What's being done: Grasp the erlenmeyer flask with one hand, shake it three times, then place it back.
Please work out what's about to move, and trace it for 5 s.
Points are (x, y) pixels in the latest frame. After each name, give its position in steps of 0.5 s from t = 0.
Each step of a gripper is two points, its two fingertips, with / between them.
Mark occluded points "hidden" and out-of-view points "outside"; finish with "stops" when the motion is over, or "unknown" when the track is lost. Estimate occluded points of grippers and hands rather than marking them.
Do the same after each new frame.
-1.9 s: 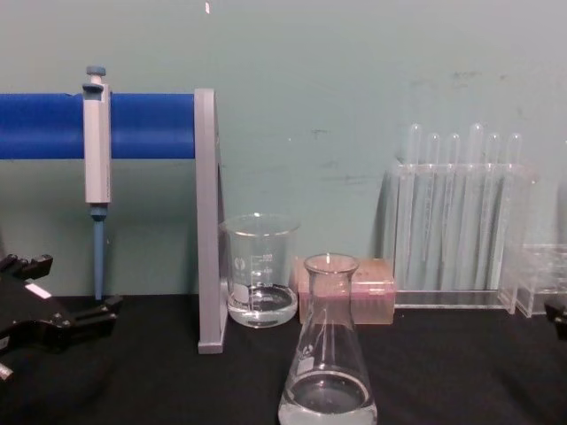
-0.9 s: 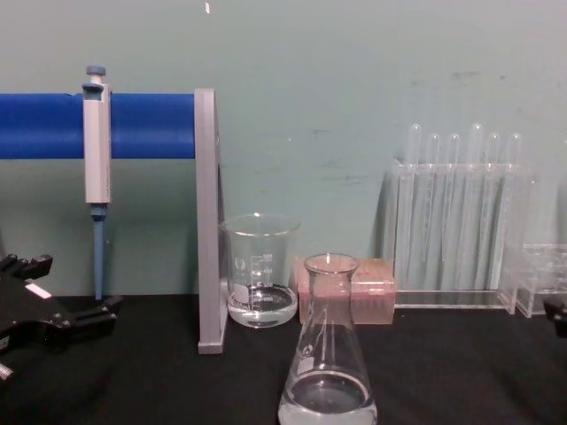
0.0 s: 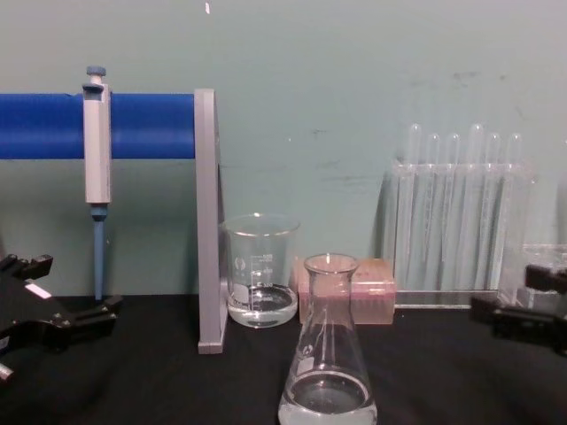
glass erlenmeyer flask: (329, 351) (329, 351) (329, 351) (329, 351) (329, 351) (329, 351) (329, 350) (335, 334) (350, 289) (371, 230) (373, 235)
robot's right gripper: (479, 303)/(534, 273) (399, 316)/(450, 283) (337, 318)/(389, 286) (294, 311)/(347, 276) (283, 305)/(336, 272) (281, 304)/(335, 271) (291, 297)/(324, 277) (297, 293)/(321, 279) (319, 214)/(345, 203) (339, 163)/(367, 152) (342, 168)/(370, 158)

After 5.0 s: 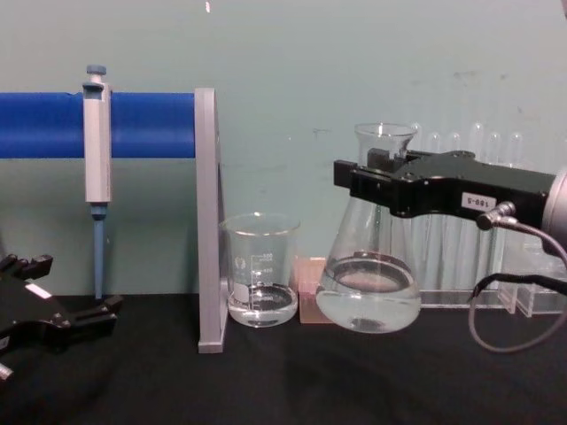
glass erlenmeyer flask: (373, 235) (376, 241) (371, 248) (337, 269) (297, 298) (291, 305) (308, 295) (372, 258) (404, 245) (414, 248) (424, 251)
robot's right gripper: (342, 168)/(370, 158) (346, 173)/(373, 163) (344, 179)/(370, 169) (305, 193)/(330, 180) (251, 219)/(274, 200) (238, 243)/(259, 220) (264, 215)/(287, 197) (339, 183)/(365, 172) (414, 179)/(443, 171) (444, 185)/(474, 178) (426, 186)/(455, 179)

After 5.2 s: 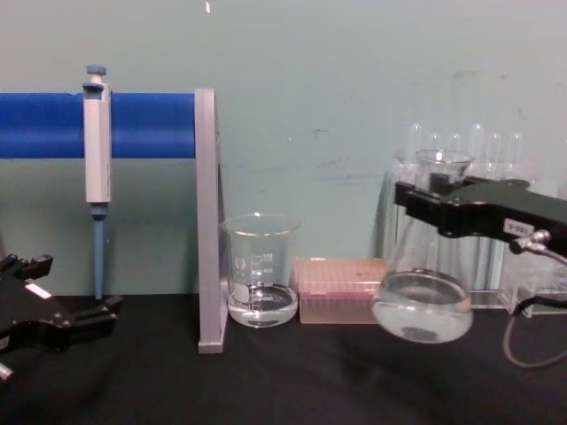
glass erlenmeyer flask: (428, 252) (363, 272) (304, 292) (279, 315) (298, 298) (370, 260) (425, 258) (450, 258) (429, 261) (380, 270) (350, 284)
robot's right gripper: (401, 189)/(429, 181) (326, 200)/(352, 188) (265, 217)/(290, 200) (234, 240)/(256, 218) (258, 223)/(281, 203) (340, 192)/(366, 180) (411, 189)/(440, 181) (441, 194)/(471, 187) (412, 198)/(441, 190) (339, 206)/(364, 193) (314, 215)/(338, 199)

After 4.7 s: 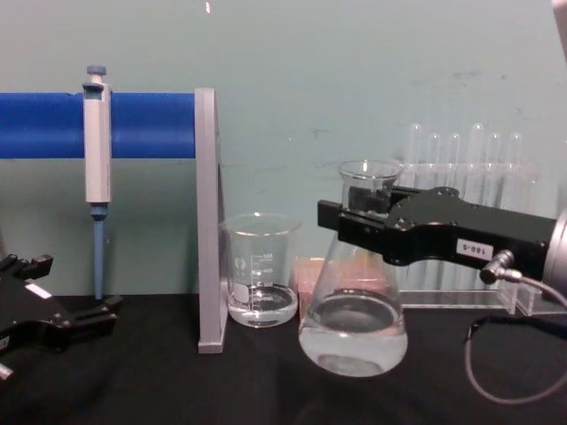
glass erlenmeyer flask: (358, 274) (345, 290) (336, 309) (328, 328) (320, 347) (315, 358) (315, 363) stops
robot's right gripper: (323, 208)/(348, 194) (309, 222)/(332, 206) (294, 251)/(316, 233) (289, 273)/(310, 256) (284, 294)/(305, 277) (278, 304)/(299, 287) (277, 310)/(299, 293) (272, 315)/(304, 288) (266, 322)/(312, 283) (292, 320)/(336, 279) (344, 331)/(379, 285)

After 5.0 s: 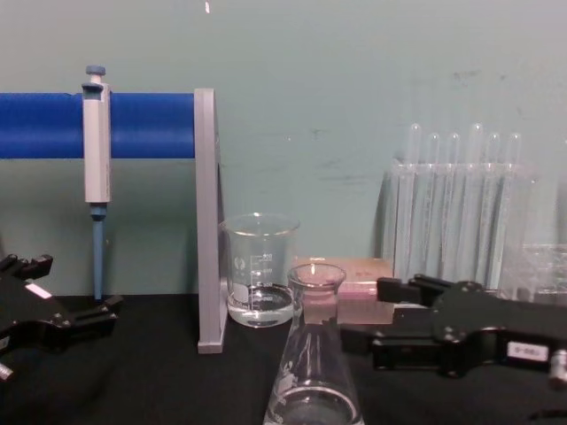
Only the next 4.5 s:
robot's right gripper: (344, 331)/(379, 285) (396, 205)/(443, 182) (416, 261)/(476, 250) (409, 290)/(468, 276) stops

